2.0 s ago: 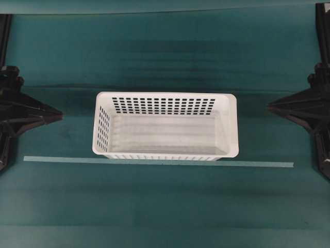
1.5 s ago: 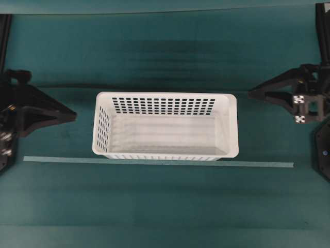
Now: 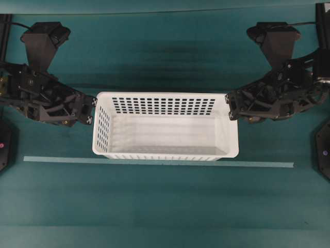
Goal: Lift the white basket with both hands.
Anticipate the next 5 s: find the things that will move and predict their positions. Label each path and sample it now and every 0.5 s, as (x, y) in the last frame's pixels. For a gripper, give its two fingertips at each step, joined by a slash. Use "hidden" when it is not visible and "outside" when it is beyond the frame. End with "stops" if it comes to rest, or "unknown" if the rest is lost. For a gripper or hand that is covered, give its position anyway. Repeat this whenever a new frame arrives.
white perforated plastic basket: (166, 126) (166, 126) (166, 126) (166, 126) (166, 126) (166, 127) (165, 126) (164, 123) (168, 111) (172, 97) (175, 83)
robot's left gripper: (97, 120)/(98, 120) (83, 122)/(114, 126) (85, 127)/(117, 131) (94, 131)/(124, 135) (97, 132)/(127, 136) (111, 134)/(116, 135) (113, 134)/(115, 134) (112, 133)/(112, 133) (109, 121)/(110, 121) (110, 110)/(111, 110) (108, 99)/(109, 99)
robot's right gripper: (233, 117)/(244, 116) (216, 118)/(247, 119) (206, 122)/(237, 124) (204, 131)/(233, 134) (203, 132)/(232, 136) (213, 134)/(221, 136) (214, 135)/(220, 137) (213, 131)/(220, 132) (219, 120)/(226, 121) (225, 105)/(233, 106) (233, 95)/(242, 96)

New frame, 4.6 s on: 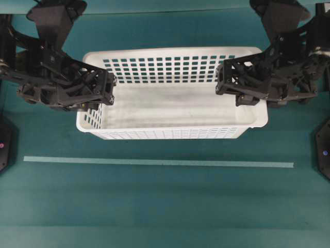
white perforated plastic basket: (172, 94) (176, 79) (176, 64) (175, 49) (175, 36) (174, 42) (167, 65) (166, 90) (166, 107) (166, 120) (166, 126)
robot's left gripper: (109, 108)/(110, 108) (107, 96)/(108, 96) (94, 78)/(95, 78) (87, 58)/(89, 58) (87, 55)/(88, 55) (90, 62)/(92, 62) (94, 83)/(95, 83) (98, 104)/(99, 104) (101, 117)/(102, 117) (103, 131)/(103, 132) (106, 135)/(106, 135)
robot's right gripper: (227, 102)/(235, 103) (235, 90)/(243, 91) (241, 70)/(250, 71) (251, 57)/(261, 57) (253, 51)/(263, 51) (251, 59)/(261, 59) (234, 86)/(243, 85) (228, 105)/(236, 105) (225, 121)/(232, 121) (220, 136)/(227, 135) (220, 141)/(226, 140)

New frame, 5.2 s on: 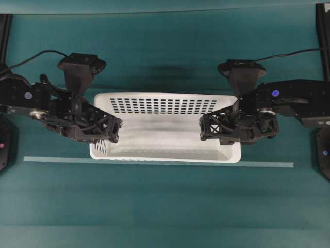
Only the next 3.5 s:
robot's left gripper: (107, 137)/(107, 137) (109, 138)/(109, 138) (109, 136)/(110, 137) (111, 135)/(114, 136) (100, 132)/(129, 140) (100, 127)/(129, 135) (94, 112)/(119, 124) (98, 92)/(111, 116)
robot's right gripper: (218, 143)/(225, 142) (218, 144)/(224, 143) (217, 144)/(224, 143) (215, 143)/(222, 143) (199, 144)/(228, 140) (207, 134)/(237, 132) (206, 108)/(234, 105) (205, 98)/(224, 85)

